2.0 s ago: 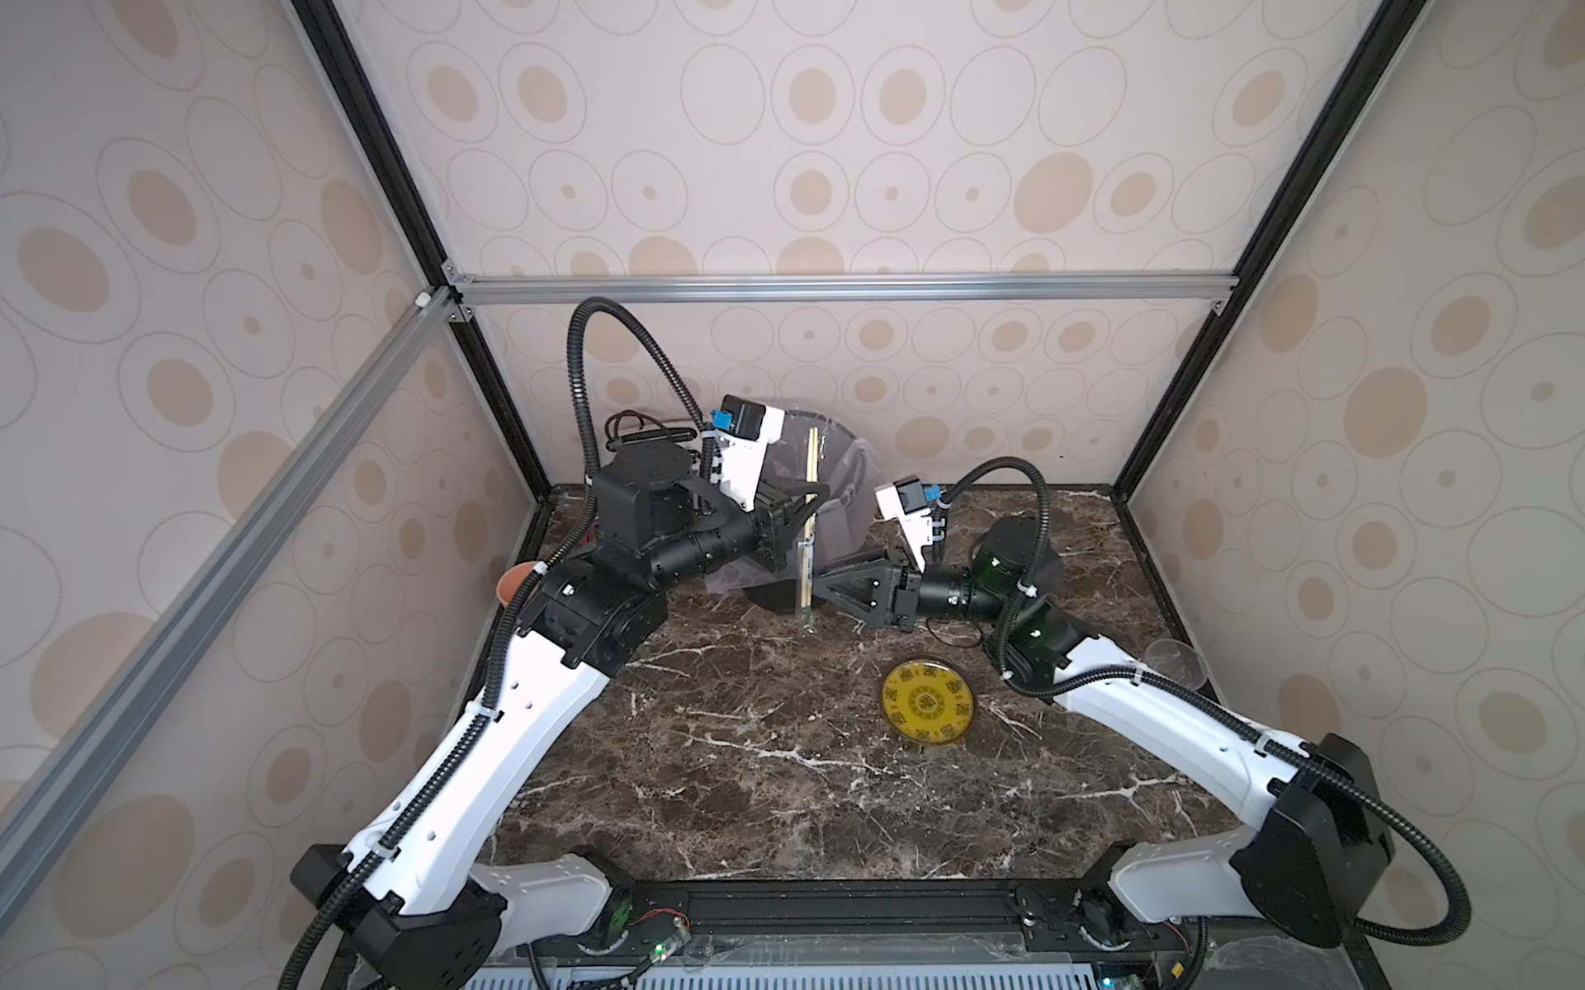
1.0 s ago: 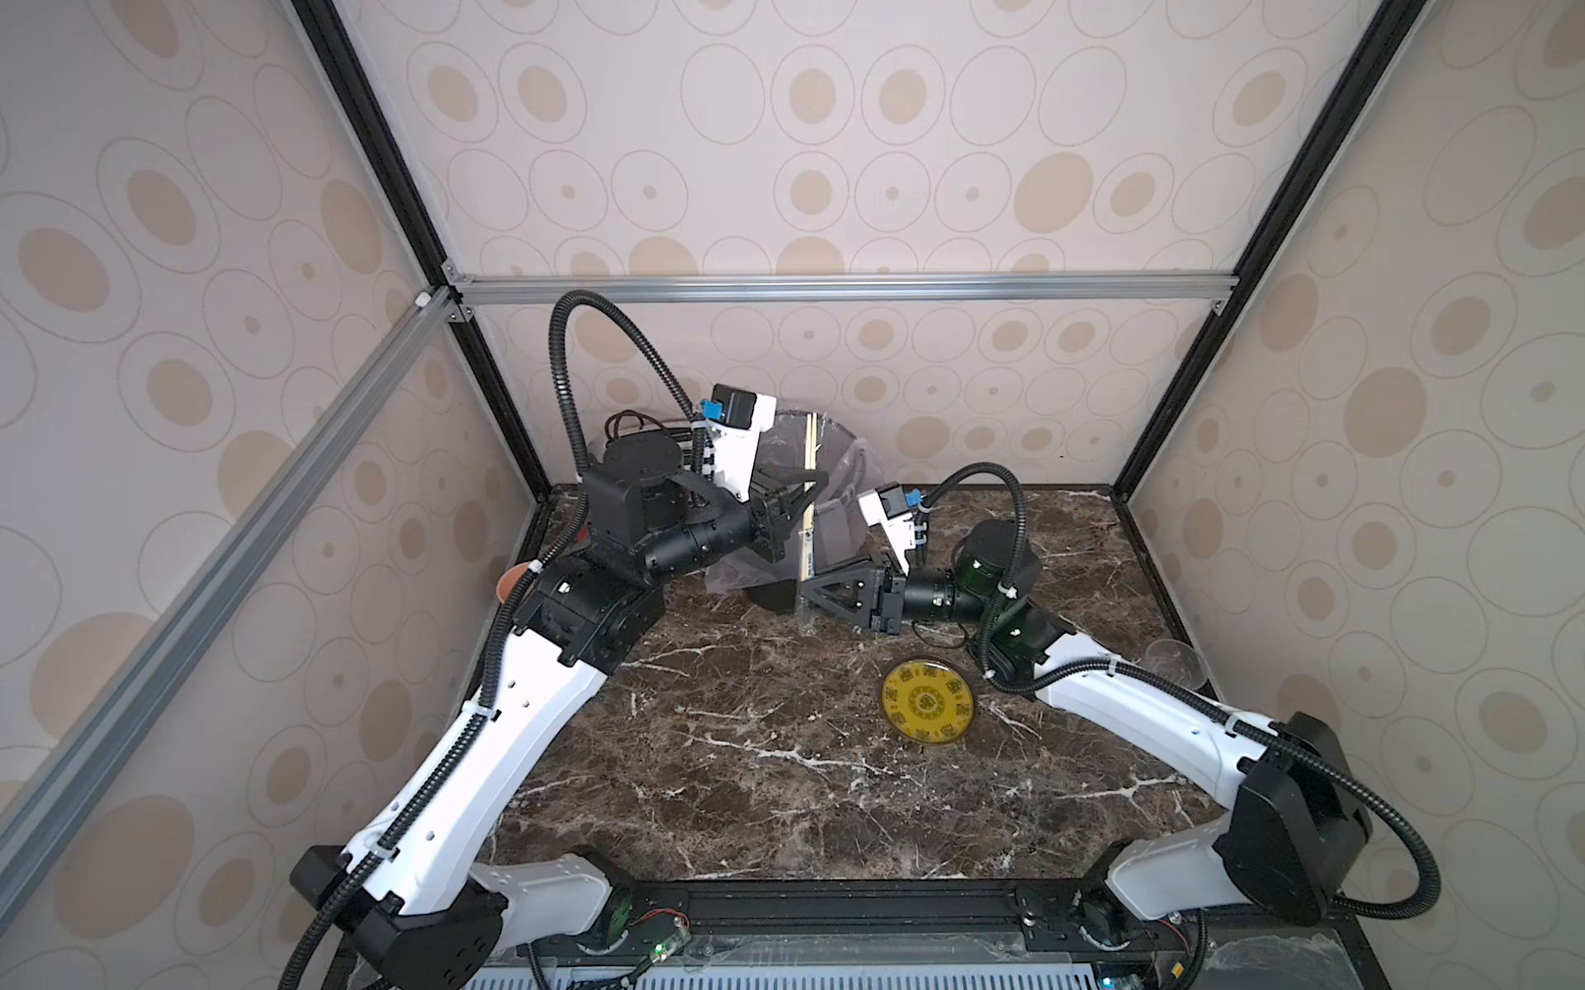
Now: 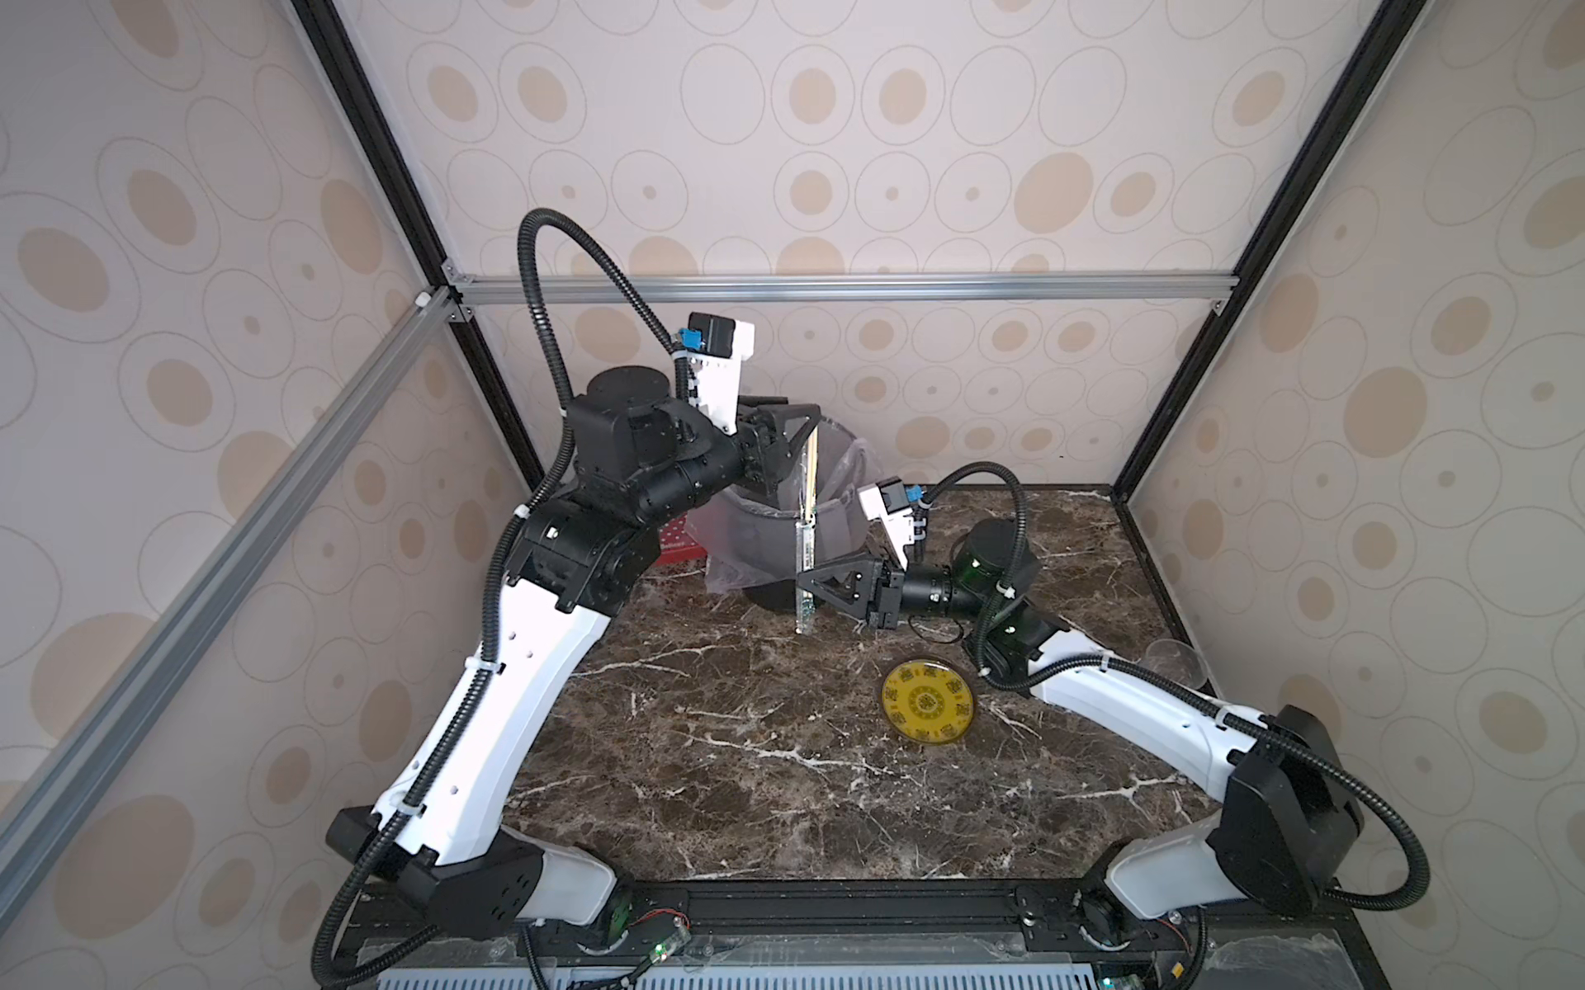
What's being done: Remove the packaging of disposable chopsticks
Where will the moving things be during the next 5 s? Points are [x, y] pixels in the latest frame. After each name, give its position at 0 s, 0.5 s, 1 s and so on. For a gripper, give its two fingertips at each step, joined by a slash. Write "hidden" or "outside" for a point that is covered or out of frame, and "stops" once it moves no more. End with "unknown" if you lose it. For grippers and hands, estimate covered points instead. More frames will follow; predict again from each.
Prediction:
wooden chopsticks: [807, 507] [807, 507] [805, 507] [805, 505] [805, 505] [805, 505] [802, 504] [794, 498] [788, 489] [769, 475] [753, 518]
clear plastic chopstick wrapper: [805, 540] [805, 542] [803, 544] [802, 542] [802, 542] [802, 542] [800, 541] [794, 540] [799, 550] [822, 589] [806, 460]
robot's left gripper: [792, 407]/[818, 413] [823, 421]/[829, 422] [816, 456]/[822, 457] [819, 480]/[826, 481] [798, 450]/[818, 453] [812, 437]/[814, 437] [807, 437]/[807, 437] [801, 432]/[802, 432] [797, 424]/[798, 424] [775, 405]/[776, 405] [752, 466]/[752, 466]
robot's right gripper: [800, 579]/[799, 578] [799, 580]/[799, 580] [796, 587]/[796, 587] [796, 579]/[796, 579] [796, 579]/[797, 579] [796, 580]/[796, 580] [796, 583]/[797, 579] [793, 591]/[793, 587] [793, 600]/[793, 600] [815, 645]/[815, 645] [818, 488]/[818, 488]

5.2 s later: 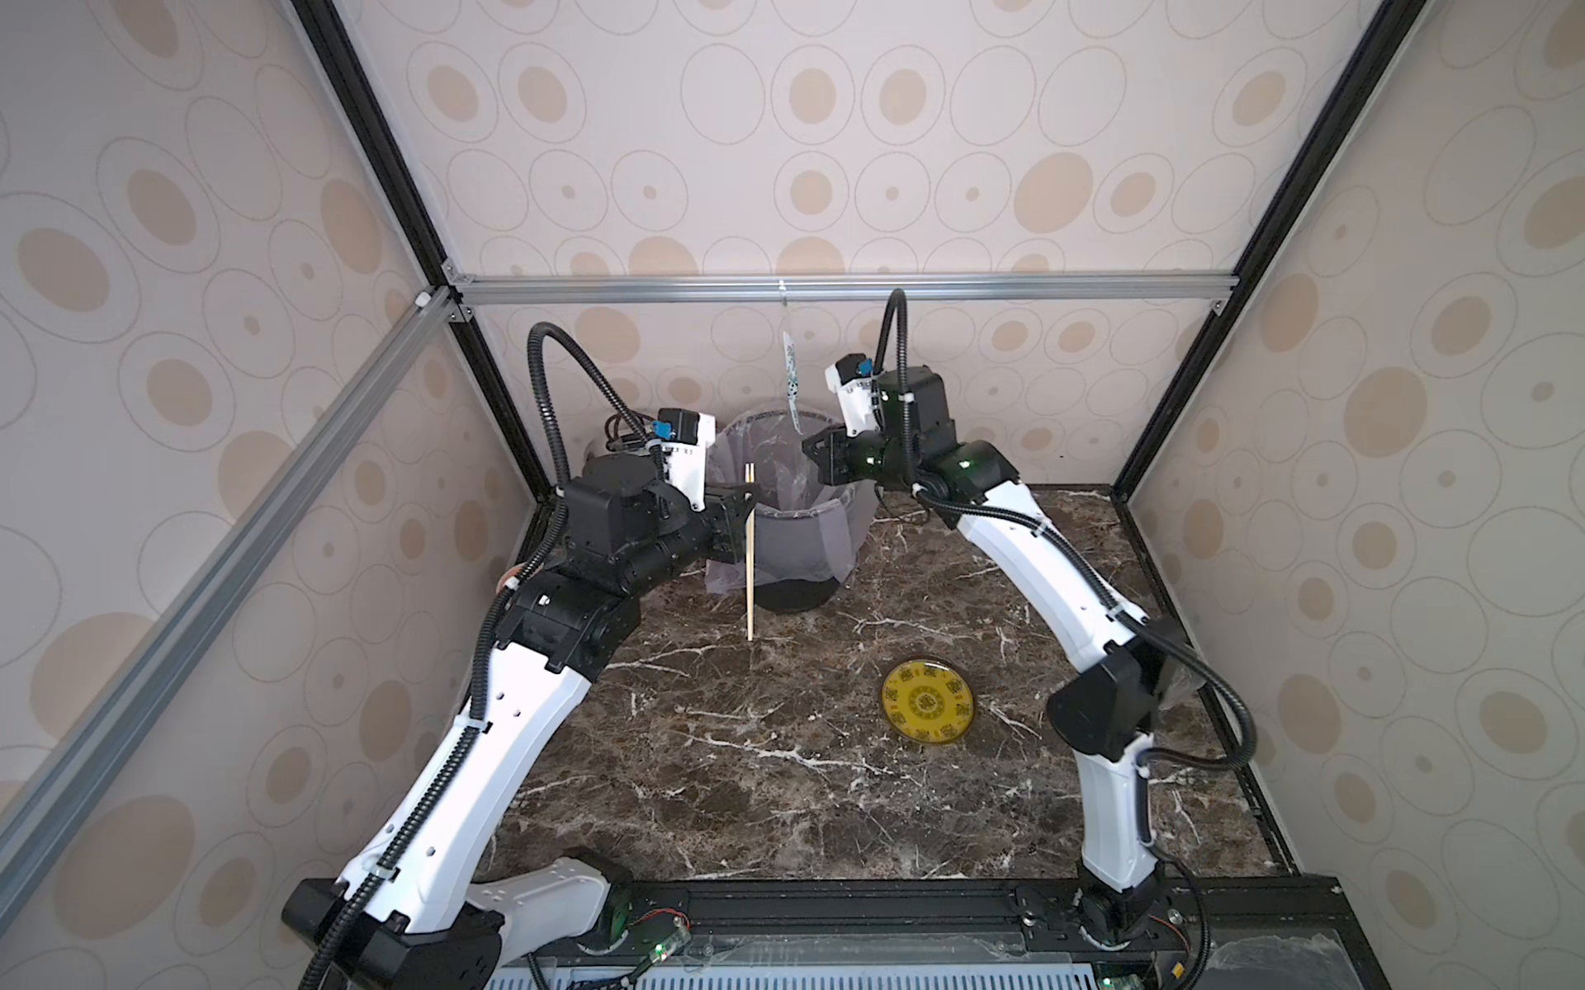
wooden chopsticks: [750, 552] [755, 552] [759, 551] [762, 549] [765, 549] [772, 546] [789, 524] [818, 504] [831, 511] [890, 603] [931, 693]
clear plastic chopstick wrapper: [790, 366] [795, 444] [816, 471] [823, 480] [813, 505] [821, 494] [832, 477] stops
robot's left gripper: [756, 488]/[757, 488] [759, 490]/[759, 490] [767, 490]/[768, 490] [769, 486]/[770, 486] [767, 489]/[768, 490] [779, 494]/[780, 494] [783, 465]/[784, 465] [813, 444]/[814, 444] [827, 447]/[827, 447] [777, 498]/[815, 493] [740, 565]/[784, 564]
robot's right gripper: [804, 446]/[804, 446] [800, 481]/[824, 475] [800, 467]/[826, 463] [806, 438]/[830, 435] [780, 489]/[802, 484] [780, 449]/[801, 446] [846, 452]/[865, 447] [830, 544]/[836, 534] [823, 531]/[823, 531] [881, 603]/[882, 603] [929, 706]/[930, 706]

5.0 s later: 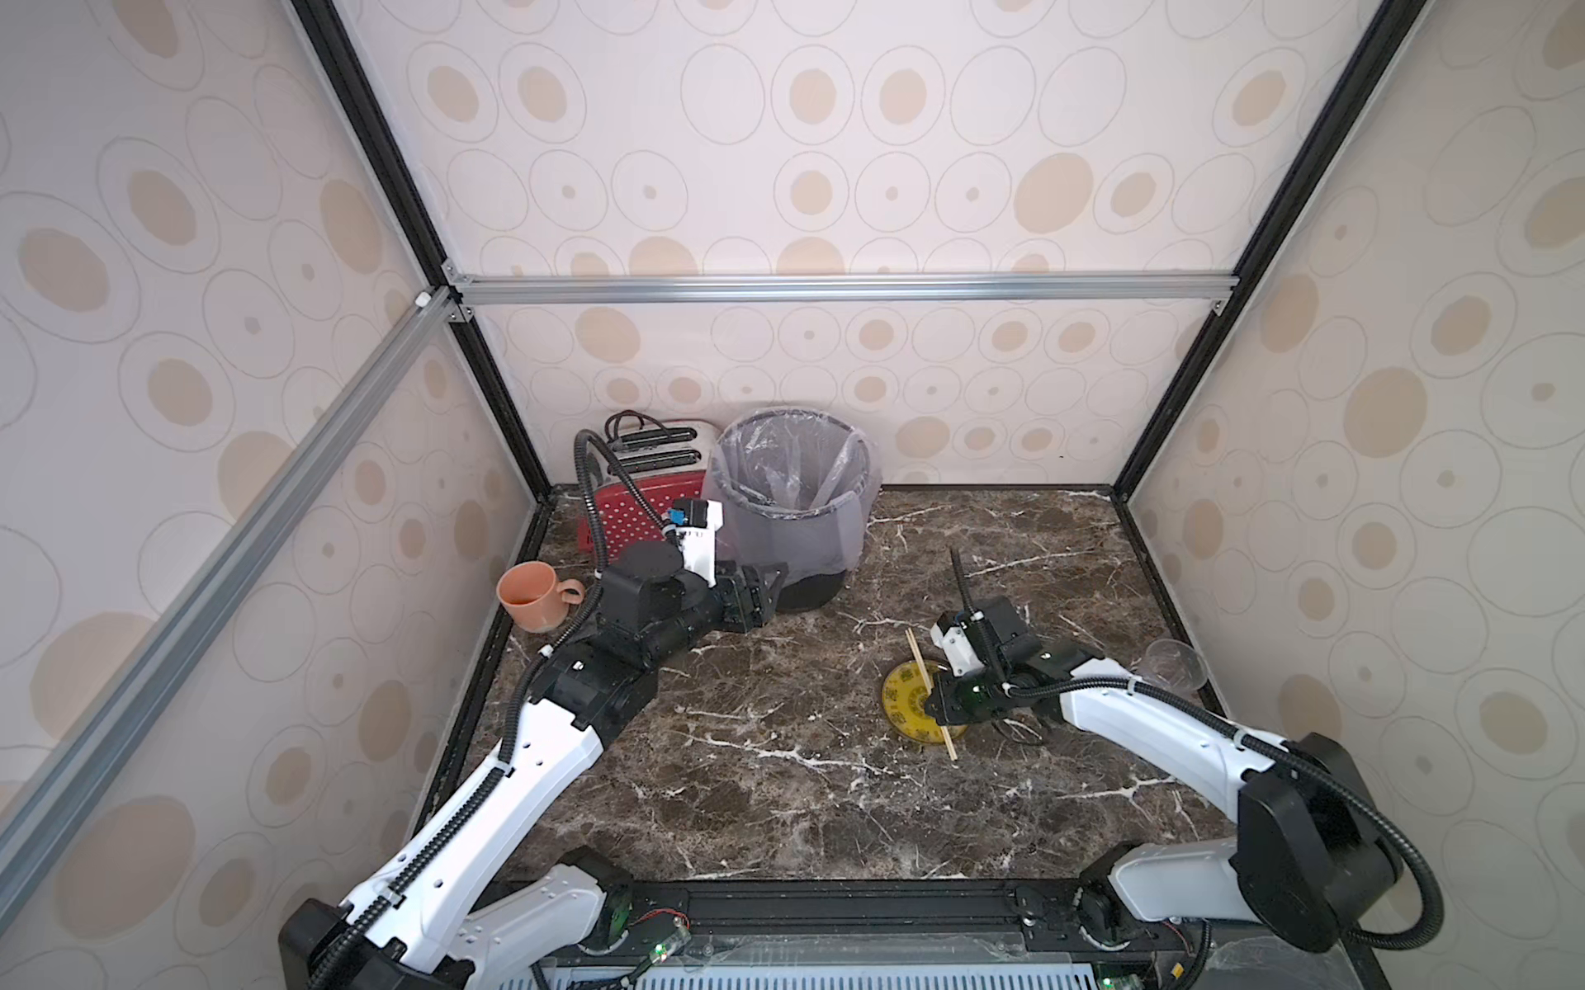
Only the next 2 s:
robot's left gripper: [740, 565]/[784, 564] [731, 579]/[774, 578] [723, 581]/[768, 579] [621, 637]/[679, 630] [592, 631]/[649, 623]
robot's right gripper: [929, 706]/[930, 706] [925, 708]/[930, 707] [924, 698]/[938, 696] [1022, 631]/[1051, 631] [1027, 630]/[1055, 631]

